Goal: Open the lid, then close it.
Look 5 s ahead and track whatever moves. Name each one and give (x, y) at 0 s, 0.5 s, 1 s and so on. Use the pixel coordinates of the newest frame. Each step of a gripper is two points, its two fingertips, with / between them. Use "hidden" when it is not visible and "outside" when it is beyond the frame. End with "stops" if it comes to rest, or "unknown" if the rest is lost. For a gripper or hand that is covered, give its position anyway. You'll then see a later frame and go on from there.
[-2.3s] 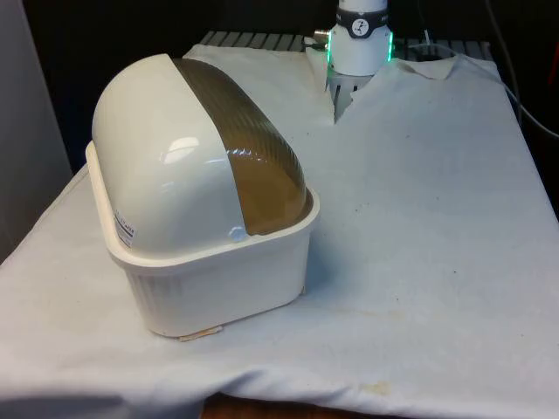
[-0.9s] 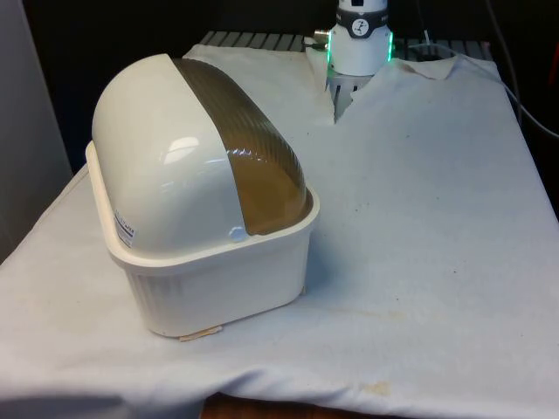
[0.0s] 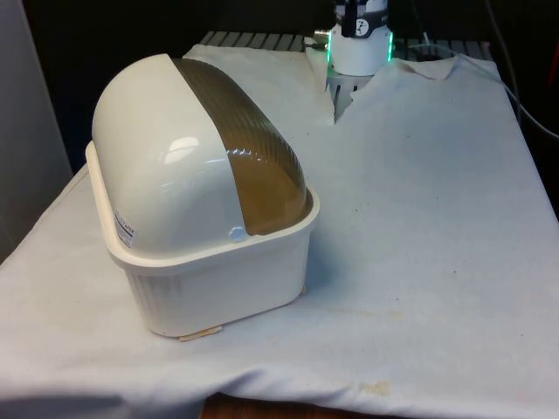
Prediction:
black robot gripper: (348, 35)/(347, 10) (338, 42)/(338, 16) (329, 47)/(329, 21) (325, 47)/(327, 21) (331, 50)/(331, 24) (344, 58)/(338, 30) (359, 69)/(350, 40) (361, 75)/(354, 45) (360, 81)/(353, 52) (355, 96)/(349, 68) (348, 113)/(344, 86)

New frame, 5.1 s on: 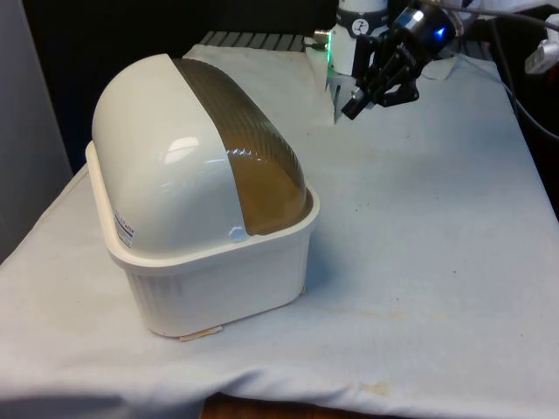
black robot gripper: (347, 116)/(343, 90) (344, 123)/(342, 107) (340, 134)/(339, 125) (330, 136)/(329, 132) (315, 146)/(314, 141) (300, 155)/(299, 151) (286, 160)/(285, 156) (286, 164)/(285, 160) (298, 177)/(297, 172) (302, 175)/(300, 170) (298, 163)/(296, 158)

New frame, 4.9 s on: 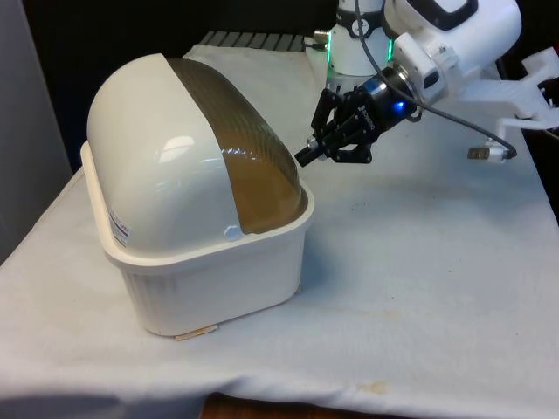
translucent brown lid: (243, 146) (243, 146) (237, 145) (233, 143) (231, 139) (214, 132) (214, 131) (212, 130) (210, 130) stops
white domed container: (195, 199) (195, 199) (190, 198) (189, 198) (190, 198) (181, 197) (186, 199) stops
black robot gripper: (300, 163)/(297, 159) (289, 159)/(287, 154) (278, 153)/(276, 149) (269, 137)/(267, 133) (259, 114)/(257, 110) (233, 96)/(231, 92) (205, 77)/(203, 72) (194, 66)/(191, 61) (193, 56)/(191, 51) (192, 39)/(190, 34) (193, 29)/(191, 24)

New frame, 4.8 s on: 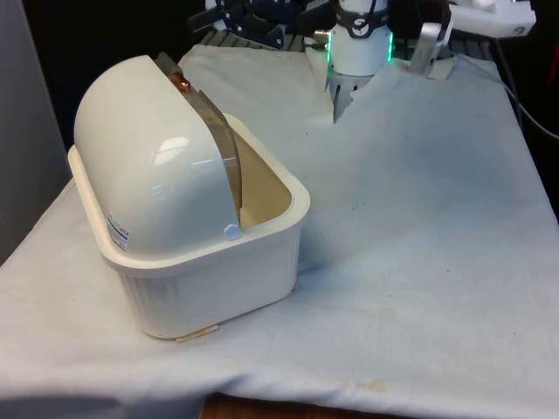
black robot gripper: (191, 28)/(190, 23) (196, 31)/(193, 25) (196, 31)/(193, 25) (196, 31)/(193, 26) (191, 30)/(190, 24) (181, 37)/(179, 32) (167, 38)/(168, 38) (161, 44)/(163, 46) (164, 53)/(167, 55) (167, 61)/(171, 62) (164, 63)/(169, 65)

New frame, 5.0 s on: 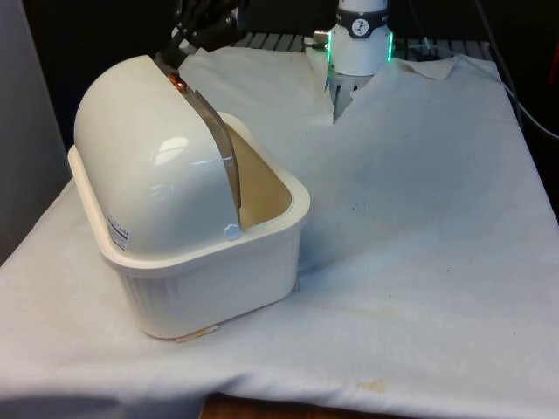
translucent brown lid: (206, 128) (206, 128) (209, 129) (212, 130) (217, 132) (222, 134) (227, 138) (231, 140) (237, 144) stops
black robot gripper: (164, 63)/(169, 65) (157, 66)/(162, 70) (163, 71)/(168, 74) (169, 76)/(175, 78) (182, 78)/(187, 80) (195, 81)/(200, 82) (211, 84)/(215, 84) (224, 90)/(227, 89) (237, 95)/(238, 93) (258, 94)/(259, 91) (283, 92)/(284, 88)

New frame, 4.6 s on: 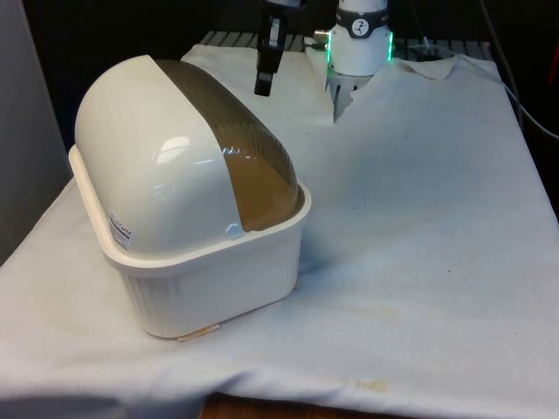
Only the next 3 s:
black robot gripper: (262, 94)/(263, 91) (289, 91)/(290, 88) (311, 87)/(312, 83) (317, 78)/(318, 74) (319, 76)/(319, 73) (325, 84)/(323, 81) (329, 93)/(327, 89)

